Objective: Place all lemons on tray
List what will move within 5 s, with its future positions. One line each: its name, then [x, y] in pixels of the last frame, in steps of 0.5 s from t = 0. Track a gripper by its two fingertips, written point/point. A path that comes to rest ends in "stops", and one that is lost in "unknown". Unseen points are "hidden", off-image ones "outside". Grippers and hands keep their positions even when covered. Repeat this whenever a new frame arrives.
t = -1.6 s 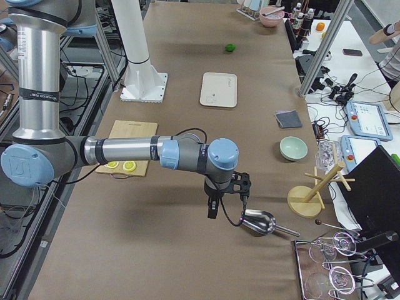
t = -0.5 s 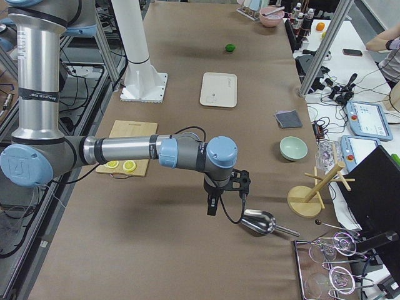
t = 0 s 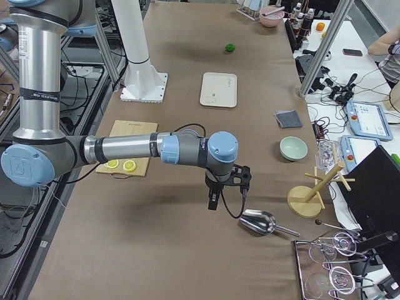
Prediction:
yellow lemon: hidden hidden hidden [214, 156] [214, 156] [214, 156] [214, 156] [214, 157] [215, 158] [216, 153] [219, 141]
green lemon: [230, 47] [230, 47] [230, 47] [230, 47] [230, 47] [230, 47] [230, 45] [231, 41] [231, 36] [231, 30] [232, 23]
robot's left gripper: outside [218, 7]/[221, 12] [221, 16]/[225, 21] [224, 28]/[229, 34] [226, 37]/[229, 44] [228, 41]/[230, 47] [228, 42]/[230, 48] [229, 44]/[229, 47] [230, 37]/[231, 40] [229, 25]/[230, 28] [230, 20]/[231, 23]
robot's right gripper: [215, 184]/[212, 206] [216, 175]/[215, 195] [215, 157]/[217, 176] [216, 147]/[221, 164] [215, 141]/[221, 156] [211, 142]/[222, 153] [211, 147]/[223, 157] [213, 151]/[225, 161] [214, 153]/[225, 163] [214, 154]/[221, 163] [219, 137]/[226, 146]

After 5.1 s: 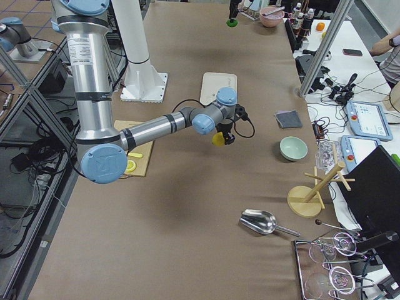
yellow lemon: [219, 139] [221, 118] [222, 105] [221, 95] [220, 92] [220, 95] [221, 97] [221, 99] hidden hidden hidden
green lemon: [232, 22] [234, 27] [235, 32] [234, 37] [233, 43] [231, 50] [230, 57] [230, 61] hidden hidden [213, 84]
robot's left gripper: [230, 20]/[231, 23] [233, 23]/[234, 26] [233, 31]/[235, 34] [232, 34]/[234, 37] [231, 40]/[233, 44] [229, 48]/[231, 52] [228, 53]/[230, 56] [227, 62]/[229, 66] [221, 71]/[224, 74] [214, 77]/[217, 81] [212, 77]/[216, 83]
robot's right gripper: [220, 134]/[227, 143] [222, 110]/[230, 117] [222, 95]/[230, 101] [221, 85]/[230, 90] [219, 87]/[227, 91] [218, 90]/[227, 95] [219, 88]/[230, 94] [227, 89]/[238, 97] [234, 104]/[243, 115] [228, 116]/[235, 128] [222, 137]/[226, 151]

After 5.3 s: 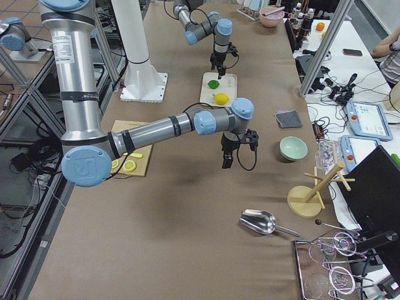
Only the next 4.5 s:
robot's left gripper: [213, 71]/[219, 79] [224, 49]/[228, 58] [237, 21]/[239, 28] outside/[236, 3] outside outside outside stops
robot's right gripper: [224, 151]/[224, 168] [225, 166]/[223, 185] [225, 179]/[222, 199] [222, 188]/[219, 208] [222, 189]/[220, 210] [222, 189]/[220, 210] [218, 192]/[216, 213] stops

